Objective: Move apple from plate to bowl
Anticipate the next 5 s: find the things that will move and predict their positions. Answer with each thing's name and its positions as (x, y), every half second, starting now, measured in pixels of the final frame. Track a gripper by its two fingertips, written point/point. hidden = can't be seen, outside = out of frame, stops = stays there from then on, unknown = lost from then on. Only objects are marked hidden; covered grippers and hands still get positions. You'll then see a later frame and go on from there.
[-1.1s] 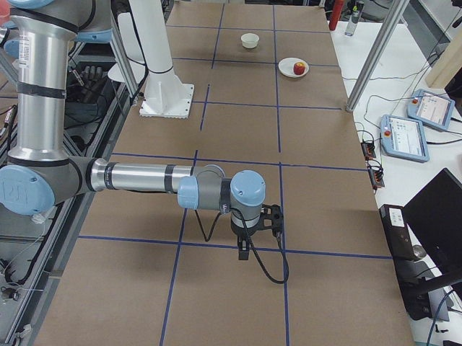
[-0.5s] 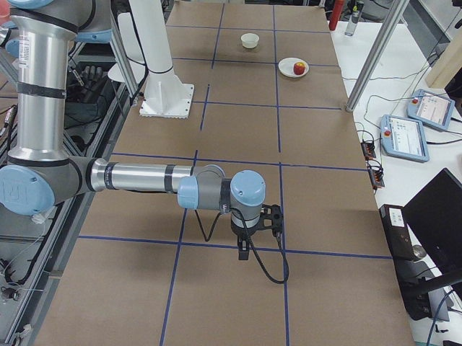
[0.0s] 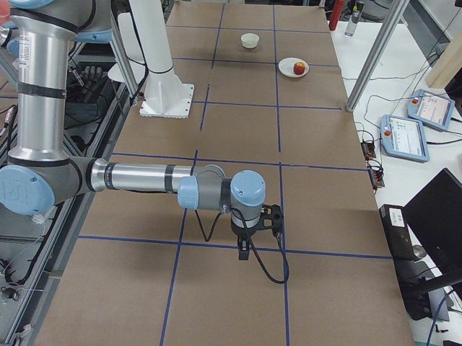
red-yellow apple: (299, 68) (299, 68) (299, 68) (299, 68) (299, 68) (299, 68) (299, 68) (302, 62) (292, 43) (278, 30) (267, 29)
right gripper: outside outside (299, 51)/(298, 45) (300, 56)/(299, 50) (303, 64)/(302, 58) (303, 69)/(301, 63) (300, 72)/(299, 66) (302, 66)/(301, 61) (292, 48)/(291, 43) (276, 35)/(276, 30) (265, 34)/(265, 29)

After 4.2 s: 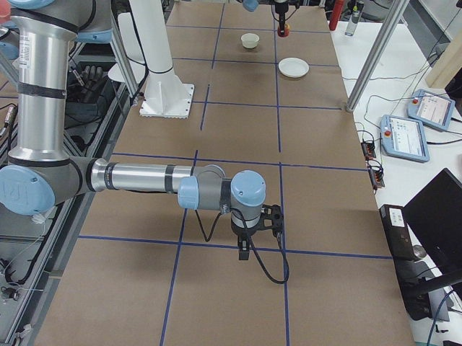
red-yellow apple: (284, 30) (273, 29) (262, 29) (253, 29) (251, 33) (250, 36) (249, 37) stops
right gripper: (282, 35)/(282, 30) (271, 35)/(270, 29) (260, 34)/(259, 29) (251, 34)/(251, 29) (249, 37)/(249, 32) (248, 40)/(248, 35) (248, 40)/(248, 35) (248, 38)/(248, 33) outside outside outside

